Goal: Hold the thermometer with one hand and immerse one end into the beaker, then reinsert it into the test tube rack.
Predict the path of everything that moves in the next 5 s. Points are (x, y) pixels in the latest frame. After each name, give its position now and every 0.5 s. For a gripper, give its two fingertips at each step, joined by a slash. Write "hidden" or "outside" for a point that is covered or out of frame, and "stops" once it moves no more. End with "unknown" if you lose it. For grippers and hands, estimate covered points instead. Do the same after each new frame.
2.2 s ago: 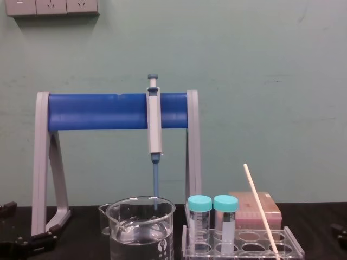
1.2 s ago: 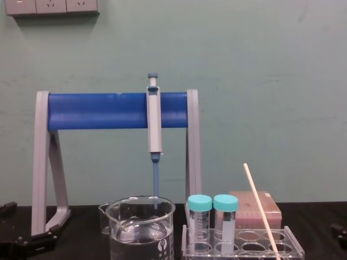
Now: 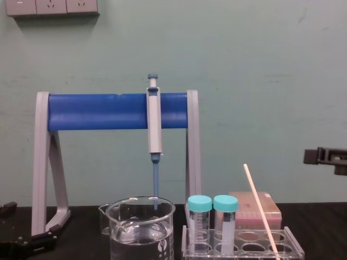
right black gripper: (306, 157)/(336, 170) (280, 154)/(308, 164) (255, 162)/(281, 166) (240, 171)/(265, 171) (233, 181)/(259, 178) (231, 186)/(256, 183) (233, 189)/(258, 186) (234, 190)/(259, 187) (237, 189)/(256, 187) (242, 189)/(252, 187) (247, 184)/(251, 184)

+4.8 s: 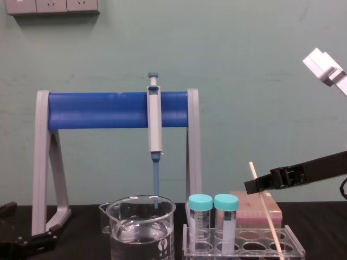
white rod thermometer: (272, 229) (273, 220) (271, 192) (262, 131) (210, 77) (164, 89) (151, 116) (142, 131) (139, 148) (140, 159) (139, 167)
right black gripper: (247, 188)/(250, 187) (249, 178)/(252, 178) (249, 147)/(252, 147) (245, 84)/(248, 85) (196, 30)/(200, 32) (149, 38)/(153, 40) (135, 67)/(139, 68) (124, 84)/(127, 83) (122, 102)/(125, 101) (123, 112)/(126, 111) (121, 121)/(124, 120)

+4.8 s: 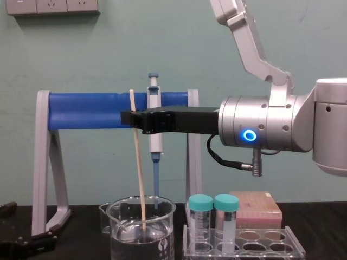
white rod thermometer: (139, 164) (139, 172) (139, 175) (139, 179) (139, 181) stops
right black gripper: (121, 118)/(125, 117) (121, 126)/(124, 125) (121, 129)/(124, 128) (121, 133)/(124, 132) (121, 135)/(124, 134) stops

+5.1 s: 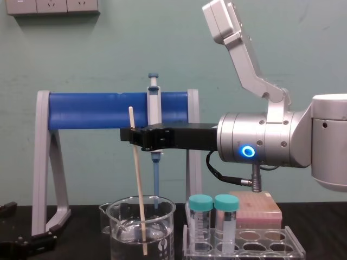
white rod thermometer: (139, 181) (139, 181) (139, 181) (139, 181) (139, 181) (140, 167) (142, 144) (155, 99) (227, 100) (276, 117) (288, 155)
right black gripper: (121, 135)/(124, 134) (121, 135)/(124, 134) (121, 135)/(124, 134) (121, 135)/(124, 134) (121, 135)/(124, 134) (123, 122)/(126, 121) (125, 100)/(128, 99) (140, 53)/(144, 54) (210, 51)/(214, 52) (257, 66)/(261, 67) (269, 107)/(273, 107)

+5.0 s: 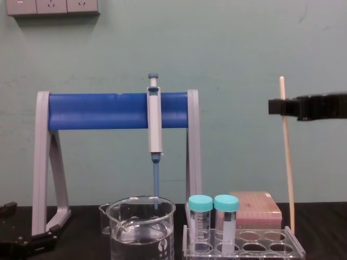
white rod thermometer: (288, 155) (281, 170) (274, 185) (267, 200) (270, 206) (272, 210) (272, 210) (273, 213) (271, 226) (270, 230) (270, 230)
right black gripper: (269, 107)/(273, 107) (262, 123)/(266, 122) (254, 140)/(259, 138) (247, 156)/(252, 154) (250, 162)/(254, 160) (252, 167)/(256, 164) (252, 167)/(256, 165) (244, 169)/(259, 163) (237, 171)/(265, 160) (227, 137)/(261, 129) (266, 131)/(289, 137)

